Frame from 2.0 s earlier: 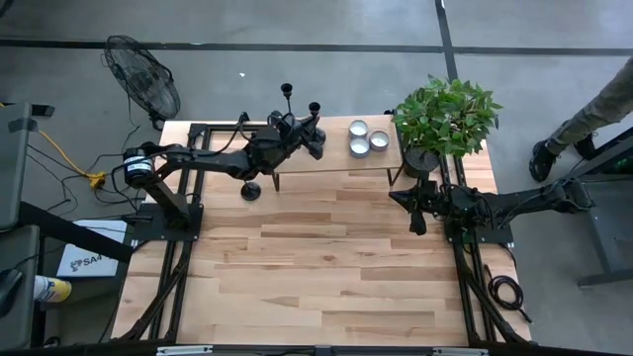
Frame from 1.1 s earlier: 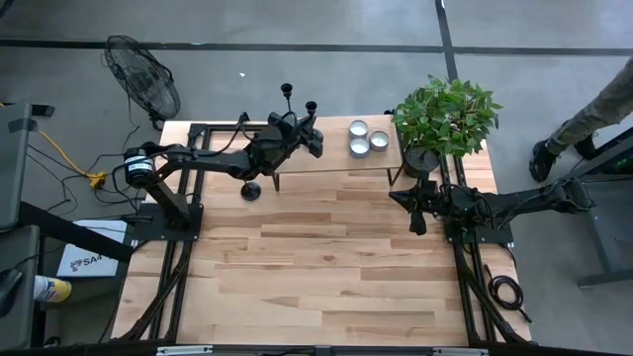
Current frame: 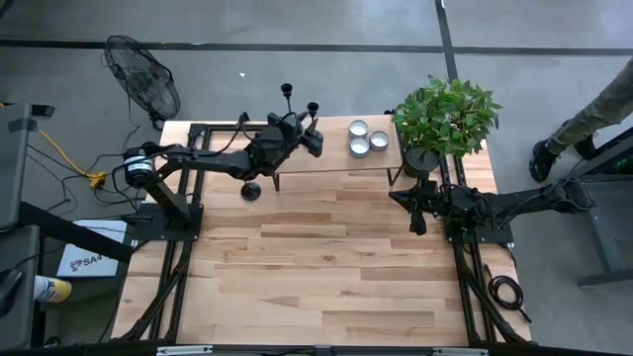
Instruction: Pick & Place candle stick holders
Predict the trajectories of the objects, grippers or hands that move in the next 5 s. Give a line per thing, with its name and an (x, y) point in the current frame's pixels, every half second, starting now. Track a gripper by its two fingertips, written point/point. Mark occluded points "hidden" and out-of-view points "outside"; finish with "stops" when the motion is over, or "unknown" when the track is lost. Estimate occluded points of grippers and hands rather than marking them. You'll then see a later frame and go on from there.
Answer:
robot's left gripper: (308, 112)/(317, 118) (306, 118)/(317, 126) (294, 126)/(305, 136) (269, 138)/(279, 148) (240, 154)/(251, 163) (234, 169)/(243, 178) (235, 179)/(243, 189) stops

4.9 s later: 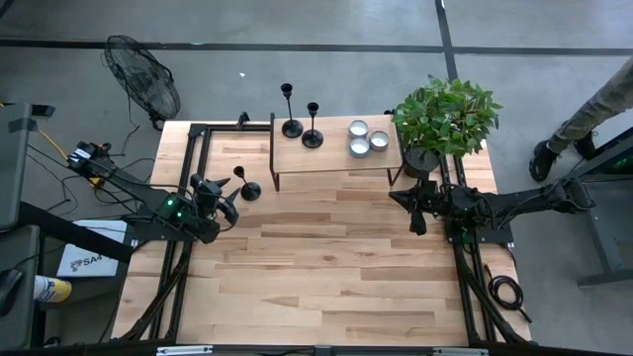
robot's left gripper: (232, 179)/(241, 188) (233, 179)/(242, 188) (235, 181)/(243, 190) (238, 181)/(247, 189) (237, 180)/(247, 187) (235, 174)/(246, 180) (237, 173)/(248, 178) (234, 170)/(246, 174) (233, 169)/(245, 172) stops

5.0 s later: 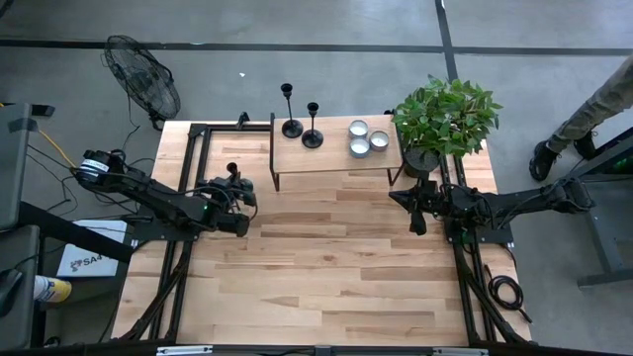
black candlestick holder: (240, 181) (242, 180) (244, 178) (246, 171) (248, 163) (245, 152) (248, 143) (273, 132) (285, 138) (292, 143) (289, 141)
robot's left gripper: (240, 172)/(241, 172) (241, 171)/(241, 171) (243, 170)/(244, 170) (255, 166)/(255, 166) (254, 156)/(255, 156) (252, 145)/(253, 145) (256, 135)/(256, 136) (280, 121)/(280, 122) (292, 128)/(292, 128) (297, 134)/(298, 135) (292, 131)/(293, 132)

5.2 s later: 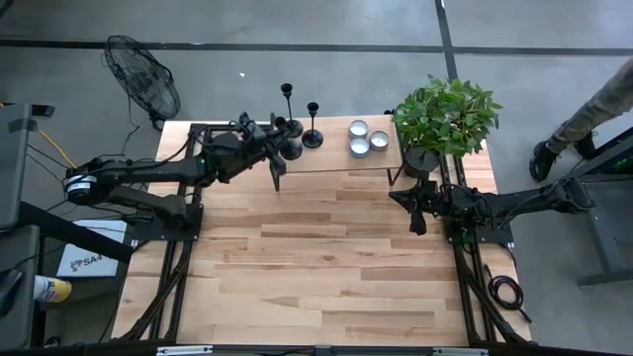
robot's left gripper: (289, 129)/(289, 129) (291, 123)/(292, 123) (291, 122)/(291, 122) (291, 124)/(291, 125) (293, 126)/(293, 126) (294, 127)/(294, 127) (292, 127)/(296, 132) (287, 121)/(293, 129) (276, 127)/(283, 135) (280, 148)/(285, 158) (278, 172)/(282, 182)

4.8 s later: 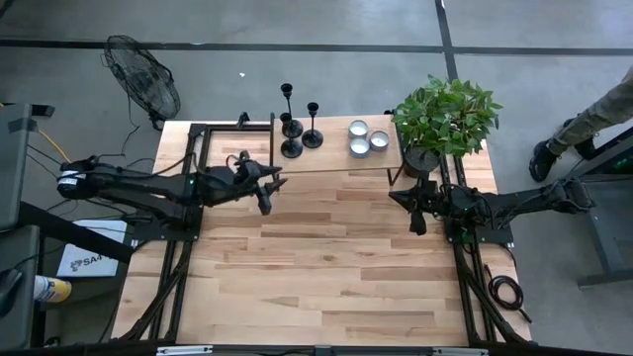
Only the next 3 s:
robot's left gripper: (283, 168)/(287, 178) (263, 172)/(267, 182) (249, 183)/(250, 195) (241, 190)/(240, 202) (250, 197)/(249, 208) stops

